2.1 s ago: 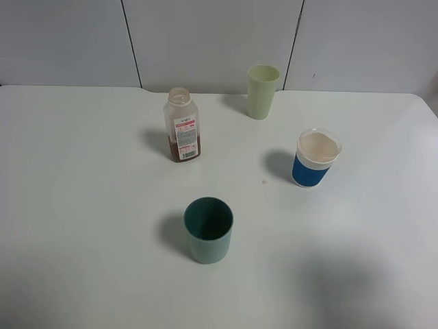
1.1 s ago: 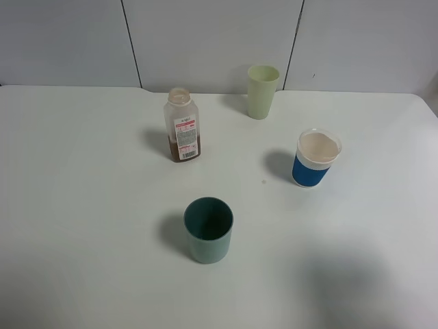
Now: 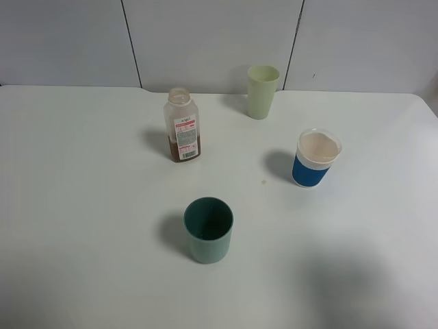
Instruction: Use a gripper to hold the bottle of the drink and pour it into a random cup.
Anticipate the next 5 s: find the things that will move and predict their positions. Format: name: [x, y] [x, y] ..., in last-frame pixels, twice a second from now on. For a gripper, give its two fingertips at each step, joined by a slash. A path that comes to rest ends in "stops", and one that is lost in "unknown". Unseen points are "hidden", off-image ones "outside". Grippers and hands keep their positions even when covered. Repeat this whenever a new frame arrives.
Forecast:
black two-finger gripper: outside outside outside outside outside [25, 174]/[3, 151] [67, 178]/[48, 154] [114, 172]/[102, 156] [154, 158]/[137, 147] [169, 151]/[149, 140] [181, 146]/[157, 135]

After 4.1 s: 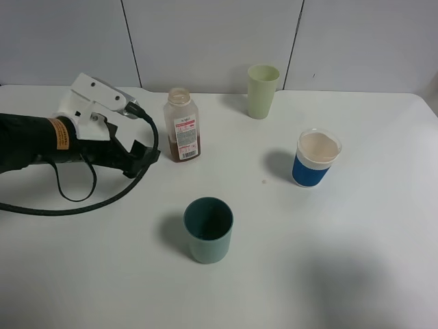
clear plastic drink bottle with pink label: [182, 127] [182, 127] [182, 127] [182, 127] [182, 127] [182, 127] [182, 126] [179, 121] [161, 108] [125, 92] [88, 76]
black two-finger gripper: [159, 155]/[142, 145] [171, 150]/[150, 139] [183, 146]/[159, 133] [196, 143]/[171, 127] [201, 152]/[177, 129] [208, 141]/[179, 122] [205, 141]/[180, 125] [196, 134]/[177, 122] [179, 123]/[160, 111] [149, 109]/[127, 94] [119, 94]/[95, 77]

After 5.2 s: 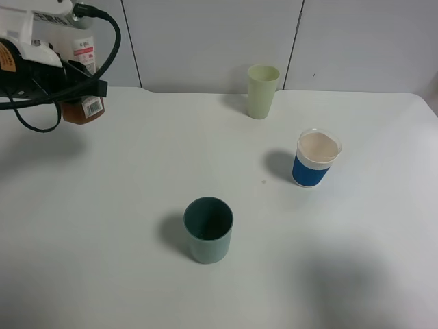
clear plastic drink bottle with pink label: [74, 69] [52, 65] [78, 95] [110, 127] [129, 147] [132, 156] [136, 168] [143, 186] [145, 191] [151, 190] [155, 184]
black two-finger gripper: [107, 88]/[82, 71] [85, 92]/[54, 70] [100, 127]/[71, 104] [128, 156]/[99, 128] [144, 172]/[117, 141] [145, 177]/[126, 143] [148, 189]/[136, 151] [155, 206]/[148, 166] [155, 211]/[148, 170] [156, 209]/[152, 169] [156, 204]/[155, 161]

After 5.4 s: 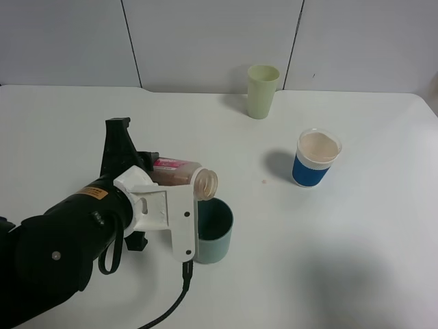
clear plastic drink bottle with pink label: [158, 180] [158, 174] [158, 171] [157, 169] [156, 168] [155, 166] stops
black two-finger gripper: [156, 199]/[158, 156] [153, 194]/[158, 151] [151, 191]/[159, 148] [150, 189]/[159, 147] [148, 187]/[158, 145] [146, 186]/[157, 142] [145, 185]/[157, 142] [145, 185]/[158, 141] [145, 184]/[159, 140] stops

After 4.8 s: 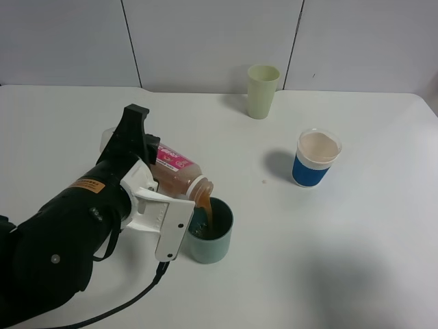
clear plastic drink bottle with pink label: [155, 163] [155, 162] [155, 161] [157, 159] [161, 157] [167, 153] [168, 151] [168, 149] [172, 146] [175, 144] [179, 133]
black two-finger gripper: [144, 183]/[160, 139] [143, 182]/[160, 138] [143, 180]/[162, 136] [144, 177]/[165, 134] [147, 174]/[170, 131] [152, 169]/[177, 126] [153, 166]/[180, 124] [155, 164]/[180, 122] [162, 164]/[179, 120] [169, 163]/[177, 119] [182, 154]/[175, 108]

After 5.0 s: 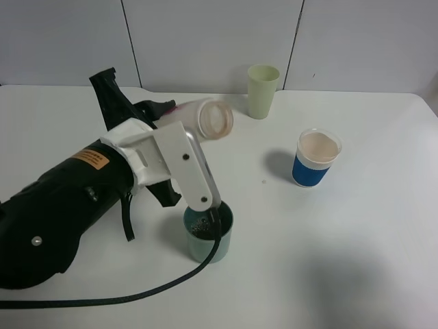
clear plastic drink bottle with pink label: [179, 129] [169, 91] [127, 81] [124, 103] [132, 133] [144, 150] [151, 154] [153, 156] stops
black two-finger gripper: [185, 149]/[174, 104] [193, 111]/[158, 86] [151, 104]/[122, 84] [147, 122]/[121, 101] [153, 149]/[130, 127] [163, 165]/[142, 142] [171, 169]/[152, 145] [172, 172]/[153, 147] [175, 175]/[154, 141] [177, 172]/[153, 128] [169, 154]/[143, 113]

